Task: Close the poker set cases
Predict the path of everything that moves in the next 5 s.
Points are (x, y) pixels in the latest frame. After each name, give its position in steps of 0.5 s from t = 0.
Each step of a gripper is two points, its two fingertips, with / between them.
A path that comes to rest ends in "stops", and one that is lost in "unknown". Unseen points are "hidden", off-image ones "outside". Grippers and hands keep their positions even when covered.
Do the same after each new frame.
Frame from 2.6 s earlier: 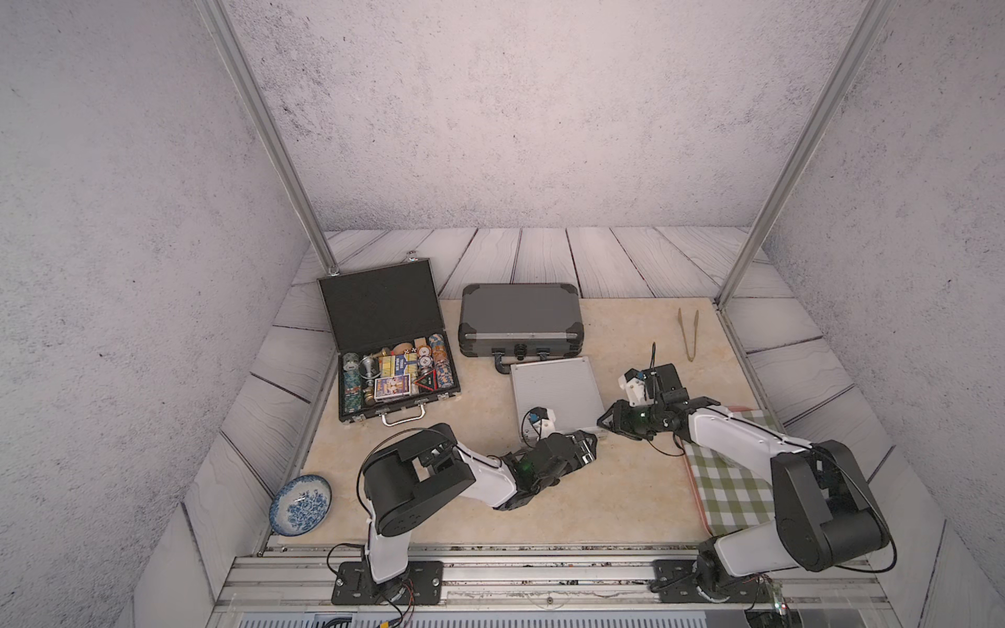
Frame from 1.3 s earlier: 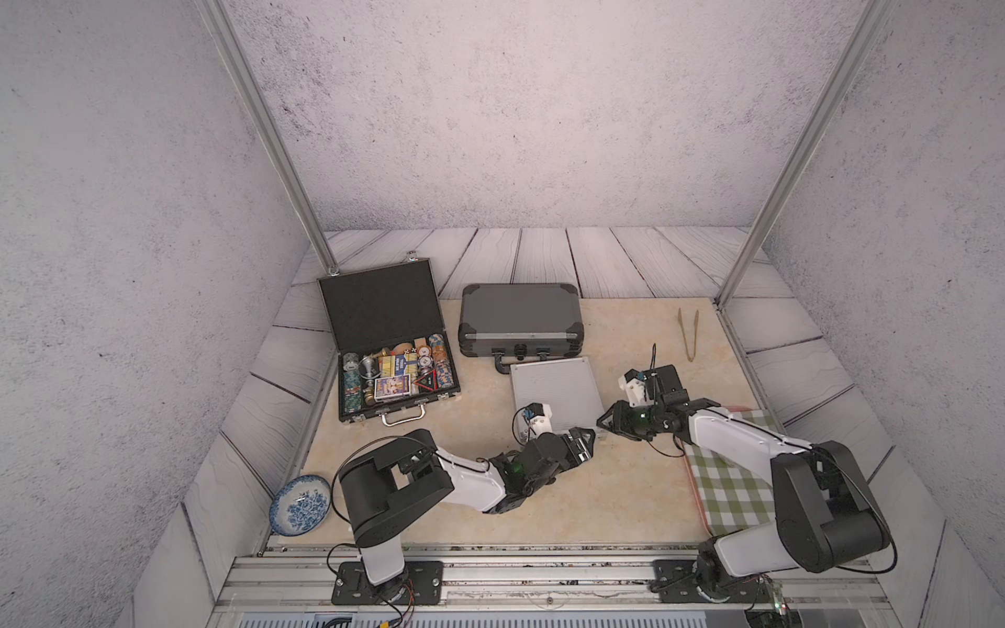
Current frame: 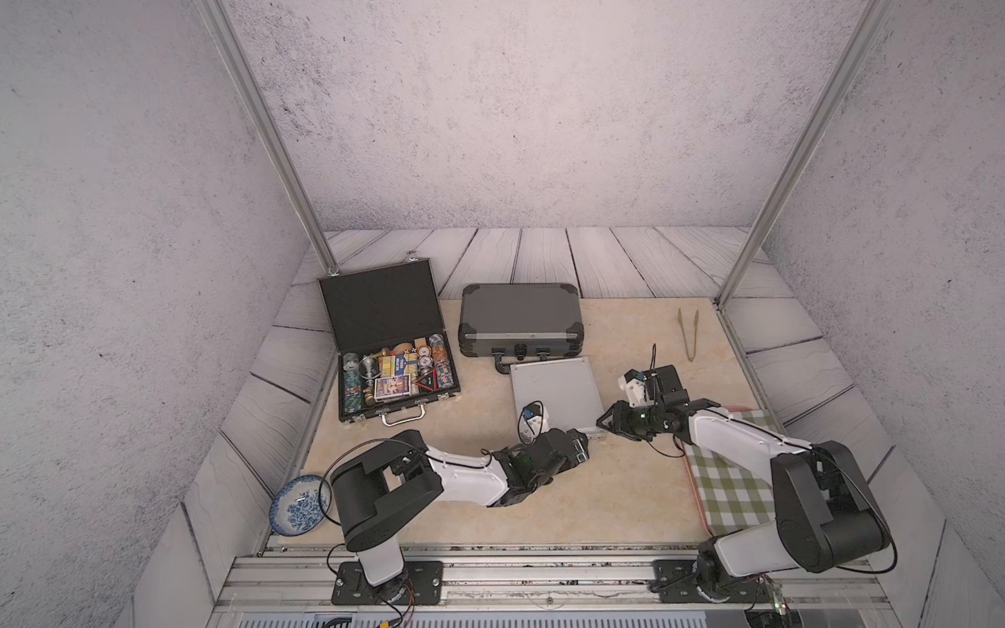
robot's left gripper: (557, 449)/(584, 437) (565, 456)/(584, 448) (577, 451)/(577, 451) (570, 446)/(570, 446) (567, 448)/(567, 448) (566, 449)/(566, 449) (560, 449)/(560, 449) (554, 455)/(554, 455) (520, 436)/(529, 433) (494, 422)/(518, 416) (510, 411)/(529, 407)

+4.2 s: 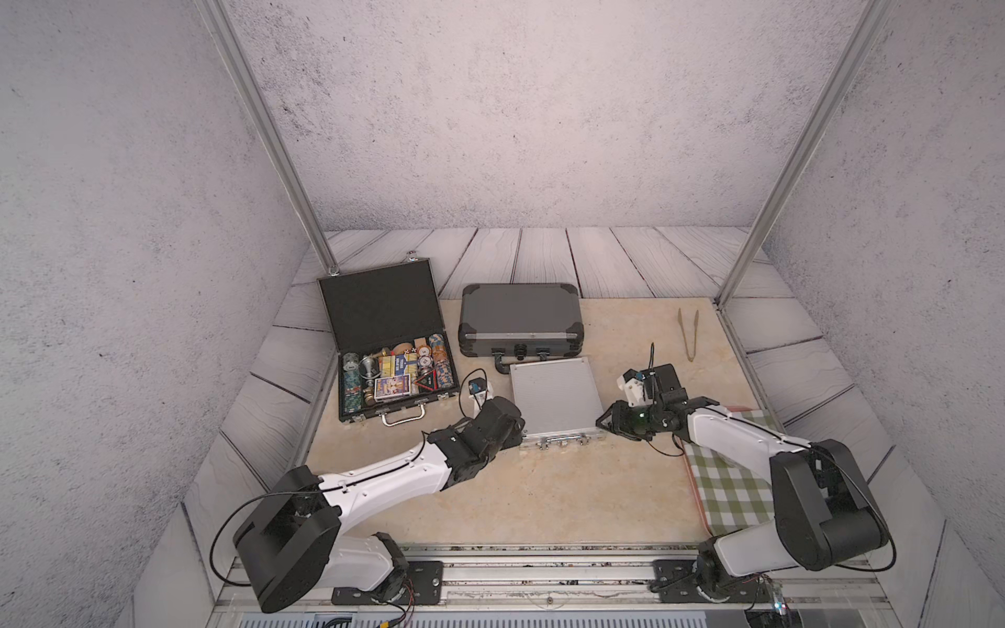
small silver poker case: (557, 402) (559, 403) (570, 406) (582, 408) (593, 407) (602, 406) (610, 405) (618, 403) (623, 399) (623, 394) (622, 388)
robot's left gripper: (497, 424)/(515, 419) (500, 416)/(523, 411) (519, 410)/(534, 407) (540, 413)/(553, 410) (556, 414)/(569, 410) (557, 413)/(570, 410) (570, 413)/(582, 410) (578, 409)/(590, 407) (579, 401)/(592, 399) (582, 388)/(594, 387) (582, 380)/(594, 379)
robot's right gripper: (598, 425)/(607, 428) (598, 426)/(609, 429) (601, 428)/(611, 431) (619, 430)/(640, 438) (617, 428)/(638, 441) (610, 433)/(626, 455) (615, 430)/(627, 452) (625, 428)/(636, 447) (637, 425)/(647, 440) (635, 419)/(645, 434) (633, 415)/(644, 430)

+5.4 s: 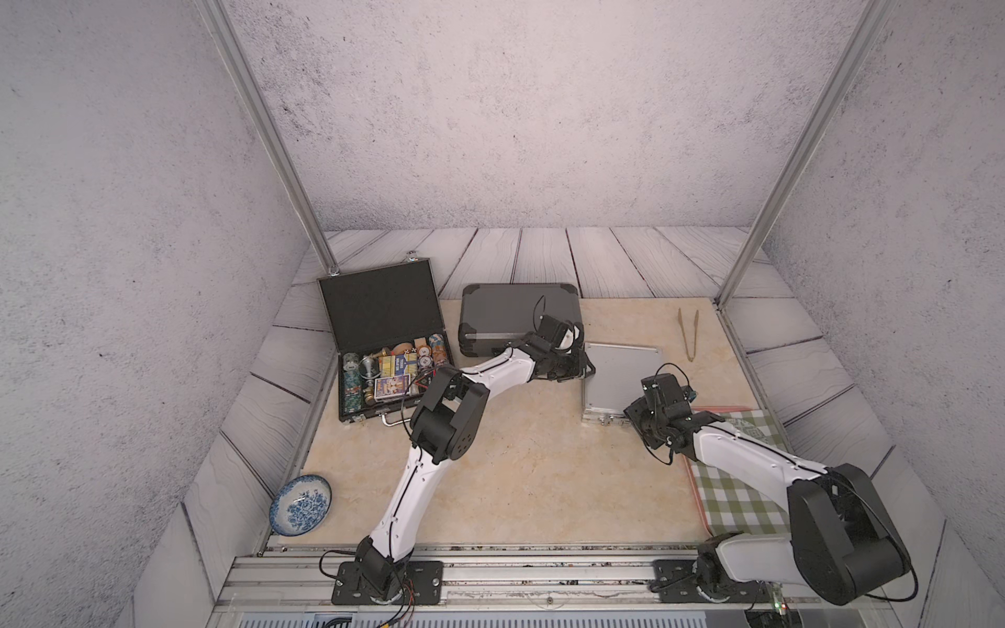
small silver poker case: (622, 383) (623, 374) (624, 364) (625, 355) (619, 336) (617, 331) stops
robot's left gripper: (582, 372)/(594, 370) (576, 371)/(593, 369) (556, 379)/(574, 377) (526, 402)/(546, 400) (514, 403)/(535, 400) (500, 403)/(520, 399) (466, 391)/(489, 388) (454, 376)/(465, 375) (453, 377)/(463, 377) (455, 382)/(458, 381) (453, 399)/(455, 399)
robot's right gripper: (629, 408)/(640, 424) (638, 399)/(648, 415) (640, 391)/(648, 406) (638, 372)/(644, 387) (631, 349)/(636, 363) (626, 336)/(632, 349) (626, 346)/(638, 364) (627, 344)/(643, 358) (612, 348)/(628, 361) (602, 348)/(619, 360) (602, 347)/(618, 359)

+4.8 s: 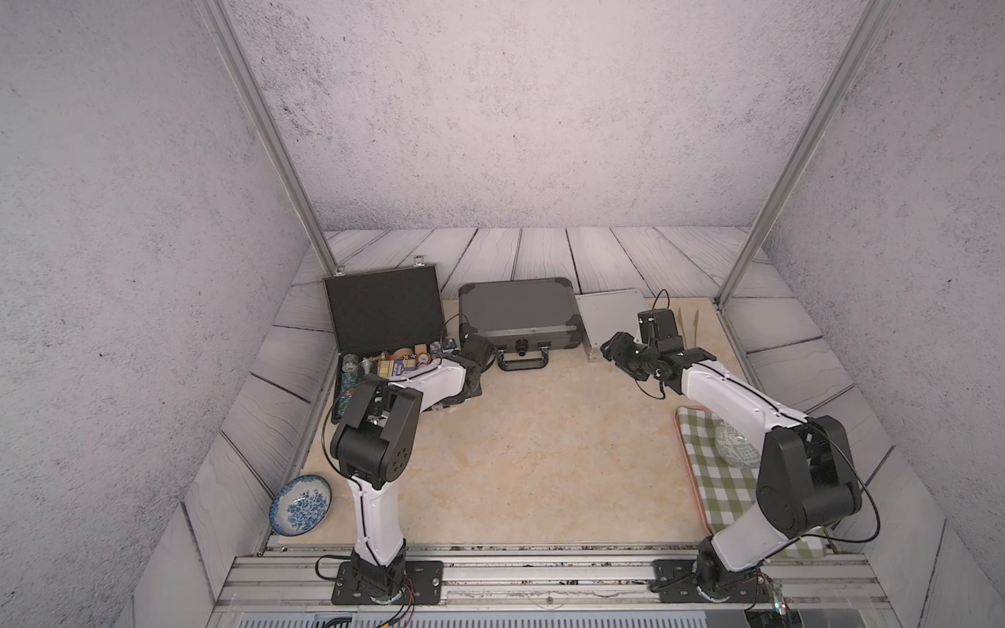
black poker case with chips: (389, 345) (388, 360) (389, 366) (400, 376) (418, 384) (441, 385) (465, 386) (488, 384) (510, 379) (532, 374) (532, 374)
robot's left gripper: (452, 393)/(454, 392) (457, 406)/(459, 405) (466, 405)/(468, 404) (483, 410)/(485, 409) (502, 422)/(503, 421) (514, 426)/(515, 426) (535, 435)/(537, 434) (571, 434)/(573, 433) (597, 431)/(606, 431) (577, 397)/(591, 398) (491, 356)/(502, 354)
robot's right gripper: (602, 347)/(619, 358) (603, 344)/(619, 355) (602, 344)/(619, 356) (606, 346)/(623, 357) (611, 350)/(629, 361) (614, 353)/(632, 364) (625, 351)/(644, 362) (652, 351)/(672, 363) (655, 353)/(676, 365) (646, 353)/(666, 364) (612, 351)/(629, 360)

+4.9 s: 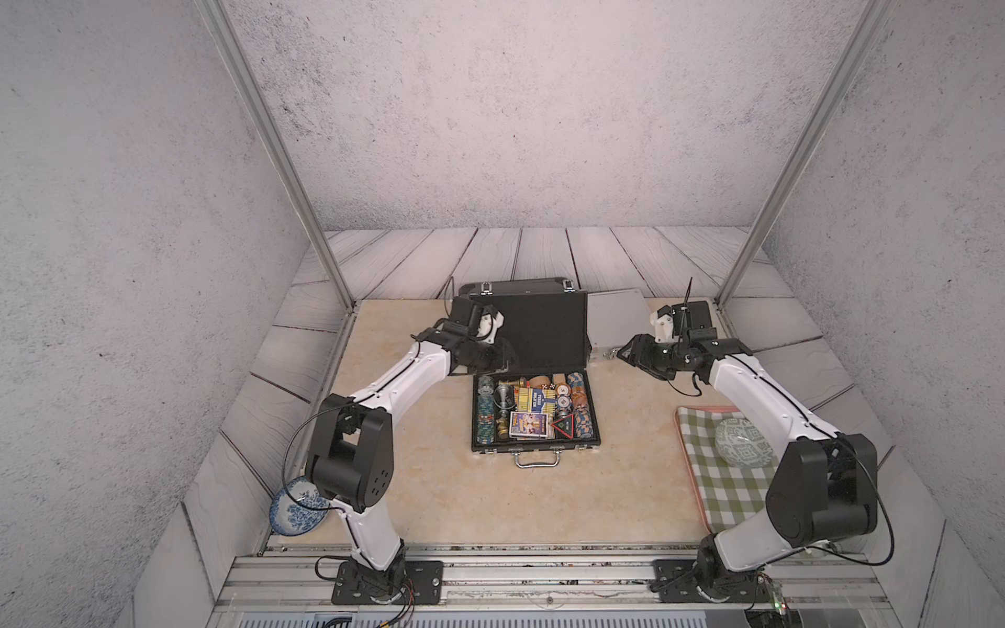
robot's left gripper: (508, 364)/(520, 362) (460, 342)/(472, 340) (458, 322)/(472, 320) (469, 314)/(479, 313) (473, 312)/(475, 312) (471, 319)/(473, 319) (470, 328)/(473, 329) (467, 363)/(475, 364) (463, 366)/(473, 367) (460, 323)/(478, 323) (464, 309)/(481, 309)
robot's right gripper: (618, 354)/(635, 363) (595, 342)/(611, 350) (580, 343)/(596, 350) (576, 351)/(592, 357) (578, 364)/(595, 370) (586, 375)/(604, 381) (590, 370)/(607, 378) (595, 358)/(610, 368) (594, 356)/(609, 367) (594, 364)/(609, 373) (593, 368)/(609, 377)

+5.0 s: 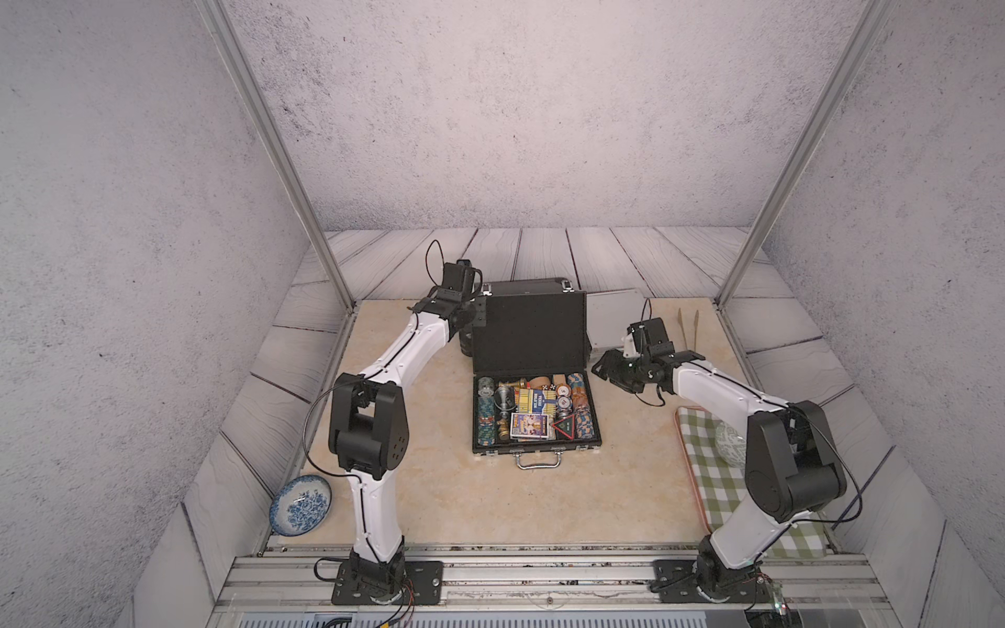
robot's left gripper: (464, 309)/(481, 309) (472, 308)/(474, 308) (470, 313)/(471, 313) (468, 323)/(470, 323) (465, 336)/(467, 337) (461, 362)/(470, 363) (455, 361)/(472, 362) (476, 300)/(491, 297) (491, 306)/(501, 294) (493, 304)/(500, 291) (496, 298)/(498, 294)
robot's right gripper: (593, 368)/(609, 377) (591, 371)/(607, 379) (588, 374)/(604, 382) (592, 359)/(606, 370) (593, 347)/(605, 360) (592, 351)/(604, 364) (591, 354)/(603, 367) (594, 362)/(608, 373) (594, 366)/(608, 376) (595, 369)/(610, 379) (596, 374)/(610, 384)

